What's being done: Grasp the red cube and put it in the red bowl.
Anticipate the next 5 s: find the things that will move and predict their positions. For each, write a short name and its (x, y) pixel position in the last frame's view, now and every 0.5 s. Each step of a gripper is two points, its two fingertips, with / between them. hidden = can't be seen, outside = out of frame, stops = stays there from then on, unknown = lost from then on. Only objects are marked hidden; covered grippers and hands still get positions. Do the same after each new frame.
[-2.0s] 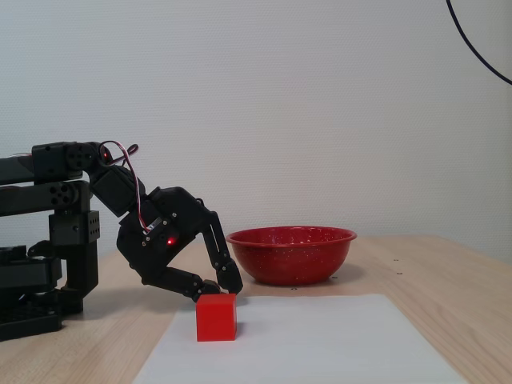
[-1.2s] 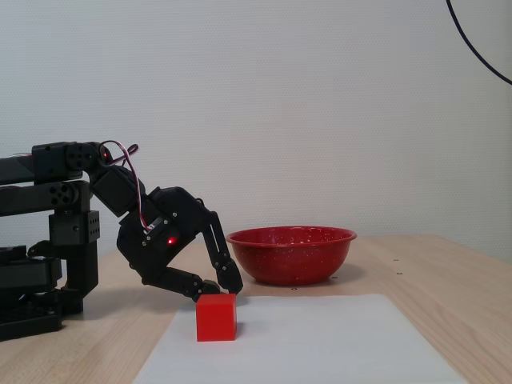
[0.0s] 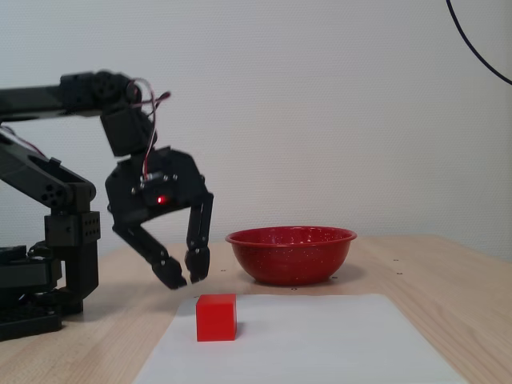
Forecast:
red cube: (217, 317) (217, 317) (217, 317) (217, 317) (217, 317) (217, 317) (217, 317) (218, 317) (221, 317) (228, 313) (246, 280)
black gripper: (181, 286)/(197, 281) (190, 258)/(223, 252) (153, 266)/(250, 250) (161, 288)/(262, 276) (170, 310)/(274, 302) (174, 323)/(279, 317) (176, 328)/(279, 325) (179, 333)/(278, 331) (190, 334)/(270, 333) (203, 329)/(264, 328) (224, 294)/(270, 292)

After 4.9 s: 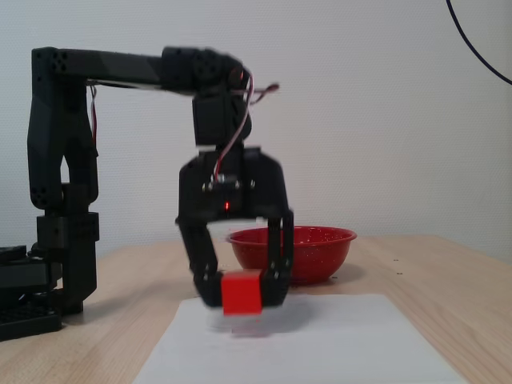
red cube: (242, 293) (262, 231) (285, 200) (295, 183) (294, 226) (294, 240) hidden hidden hidden hidden hidden
black gripper: (219, 306)/(266, 305) (242, 247)/(286, 241) (270, 218)/(305, 204) (286, 202)/(310, 182) (284, 240)/(309, 223) (275, 236)/(298, 222) (283, 196)/(294, 189) (271, 201)/(282, 195) (251, 243)/(263, 233) (244, 278)/(253, 268) (249, 287)/(257, 276)

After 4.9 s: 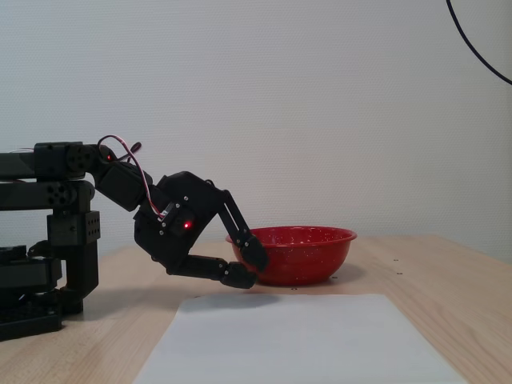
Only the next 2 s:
black gripper: (254, 282)/(262, 271) (230, 303)/(237, 298) stops

